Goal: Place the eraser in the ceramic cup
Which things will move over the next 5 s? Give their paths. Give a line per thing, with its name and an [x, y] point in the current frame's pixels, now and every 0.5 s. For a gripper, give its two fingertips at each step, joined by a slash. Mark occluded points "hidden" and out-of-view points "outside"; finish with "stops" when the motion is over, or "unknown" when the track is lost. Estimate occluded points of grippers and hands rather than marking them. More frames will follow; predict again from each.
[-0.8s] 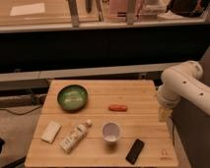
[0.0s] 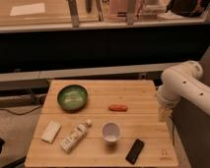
robot's right gripper: [162, 121]/[156, 98] [162, 121]/[156, 98] [162, 121]/[156, 98] [159, 128]/[151, 104] [156, 133]/[147, 109] [151, 139]/[141, 115] [149, 146]/[136, 123] [149, 152]/[135, 128] [149, 153]/[135, 130] [149, 154]/[135, 131] [146, 151]/[136, 135]

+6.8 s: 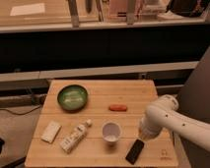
black eraser: [135, 151] [135, 151] [135, 151] [135, 151] [135, 151] [135, 151] [135, 151] [135, 151] [133, 150] [132, 148] [133, 145]
robot's right gripper: [144, 140]/[141, 136] [144, 139]/[142, 136] [148, 146]/[138, 133] [151, 153]/[134, 131] [149, 158]/[131, 136] [147, 160]/[128, 139] [145, 159]/[126, 139] [142, 156]/[127, 142] [136, 150]/[133, 147] [136, 145]/[135, 144] [137, 142]/[135, 140]

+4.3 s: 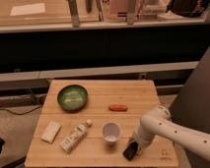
black eraser: [132, 150] [132, 146] [133, 143] [132, 138] [126, 136] [119, 135] [112, 133] [112, 134] [112, 132] stops
robot's right gripper: [135, 147]/[134, 146] [136, 144]/[135, 143] [137, 139]/[136, 138] [136, 135]/[135, 133] [130, 131]/[129, 130] [120, 130]/[119, 129] [116, 129]/[115, 128] [116, 130]/[114, 129] [116, 128]/[115, 127] [115, 126]/[114, 125] [115, 125]/[113, 125]

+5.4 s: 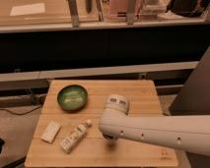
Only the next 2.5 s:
robot's right gripper: [115, 125]/[113, 124] [122, 129]/[105, 121] [125, 132]/[102, 120] [125, 131]/[102, 120] [125, 130]/[102, 118] [126, 130]/[104, 116]

